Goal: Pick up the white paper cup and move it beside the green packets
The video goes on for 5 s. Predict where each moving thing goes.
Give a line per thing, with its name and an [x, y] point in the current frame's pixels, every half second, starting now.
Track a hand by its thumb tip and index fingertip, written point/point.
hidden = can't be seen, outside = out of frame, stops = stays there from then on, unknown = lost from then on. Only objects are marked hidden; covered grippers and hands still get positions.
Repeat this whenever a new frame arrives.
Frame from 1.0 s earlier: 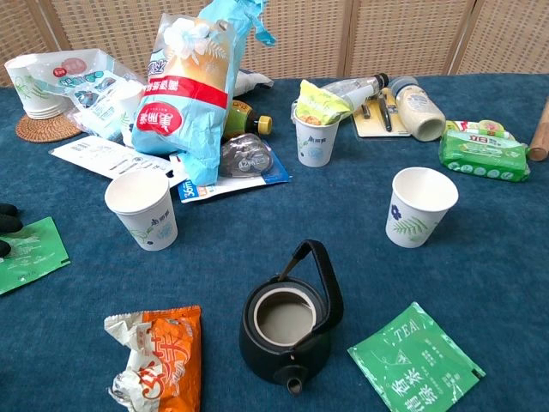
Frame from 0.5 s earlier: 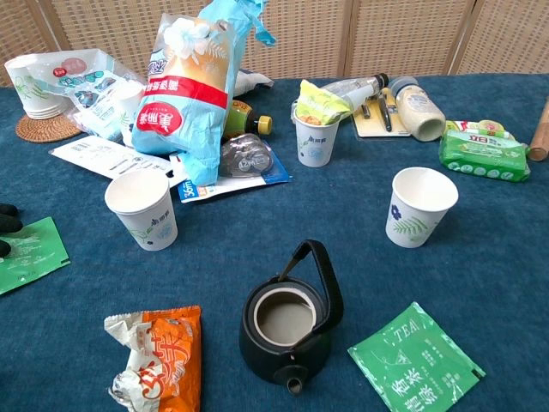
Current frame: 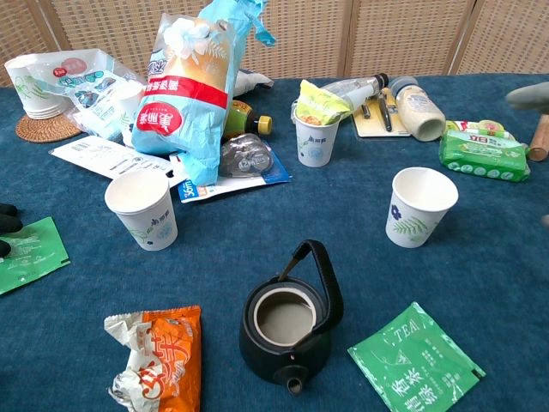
white paper cup with leaf print: [420, 207] [420, 207] [420, 207] [422, 208] [428, 208] [446, 199] [483, 179] [479, 196] [465, 212] stops
right robot hand: [542, 221]/[508, 99] [459, 239]/[421, 131] [436, 236]/[406, 155] [432, 230]/[410, 171] [433, 227]/[418, 175] [449, 217]/[433, 170] [489, 200]/[468, 158] [497, 216]/[457, 154] [493, 232]/[439, 159] [500, 227]/[449, 173] [499, 231]/[456, 186]

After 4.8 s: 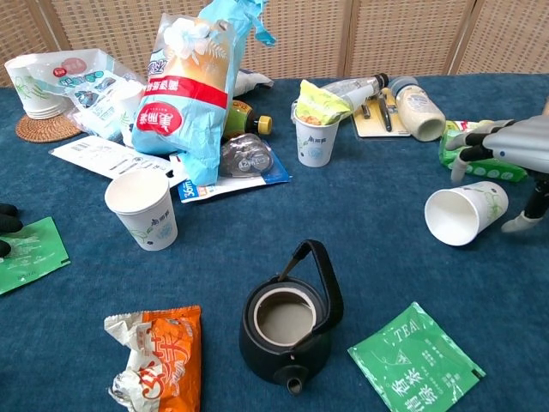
white paper cup with leaf print: [465, 212] [467, 214] [468, 214] [490, 174] [505, 168] [519, 162] [526, 159] [525, 170] [515, 180] [508, 186] [509, 186]
right robot hand: [503, 229]/[456, 182] [494, 233]/[457, 191] [487, 232]/[461, 193] [515, 189]/[481, 153] [528, 175]/[491, 146] [540, 162]/[500, 141] [545, 158]/[505, 143] [544, 168]/[505, 153] [542, 172]/[489, 143] [547, 167]/[476, 110] [547, 169]/[487, 92]

